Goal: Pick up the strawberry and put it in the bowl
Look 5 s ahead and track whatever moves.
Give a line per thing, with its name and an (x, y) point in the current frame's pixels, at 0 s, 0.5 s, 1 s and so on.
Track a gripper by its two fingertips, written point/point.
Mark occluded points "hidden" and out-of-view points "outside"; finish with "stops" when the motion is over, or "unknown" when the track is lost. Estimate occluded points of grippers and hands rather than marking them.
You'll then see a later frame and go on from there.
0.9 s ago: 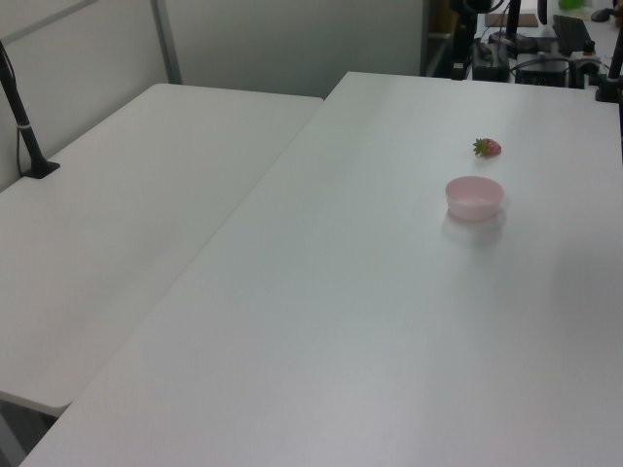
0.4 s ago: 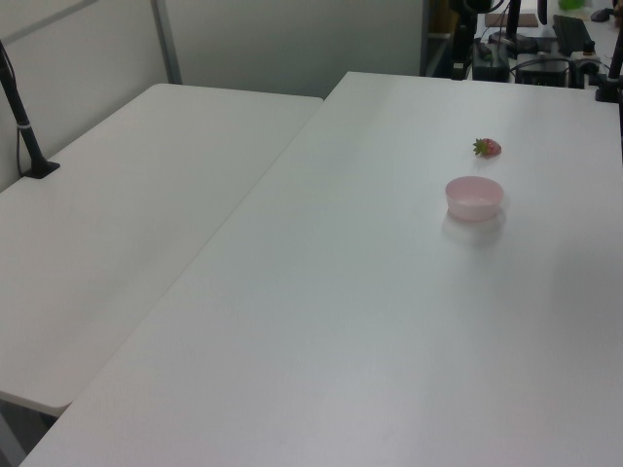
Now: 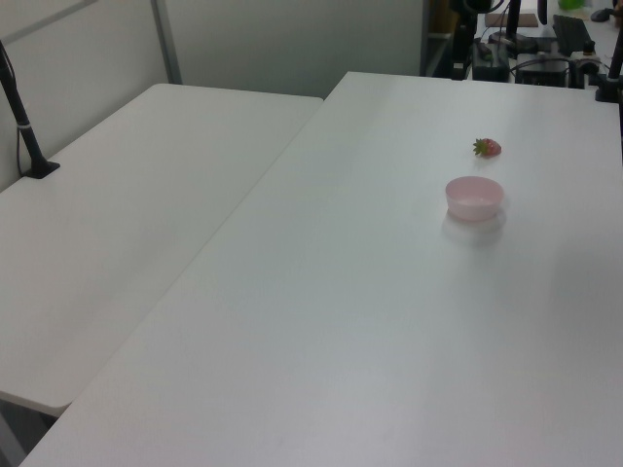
gripper: (464, 62)/(458, 80) (470, 61)/(463, 79) (474, 74)/(471, 93) (482, 102)/(495, 119) (484, 116)/(500, 130) (470, 155)/(487, 169) (471, 156)/(483, 166) (472, 151)/(481, 159) (475, 152)/(481, 158) (479, 151)/(483, 155) (477, 133)/(497, 148)

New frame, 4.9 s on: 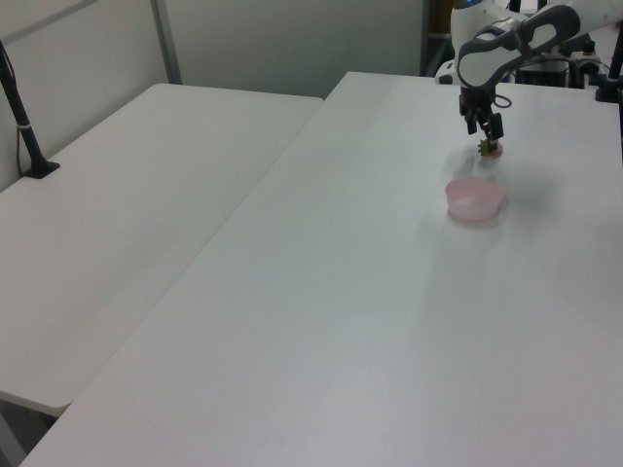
red strawberry: (491, 149) (490, 148) (491, 148) (491, 149) (489, 147) (477, 109) (450, 115) (447, 168) (463, 193) (474, 201) (480, 201)
gripper: (474, 135)/(493, 151) (489, 137)/(507, 148) (492, 142)/(506, 151) (492, 145)/(504, 153) (492, 146)/(502, 152) (482, 105)/(491, 112) (445, 115)/(450, 123) (449, 166)/(454, 175) (469, 175)/(475, 184) (464, 135)/(471, 156) (476, 76)/(478, 98)

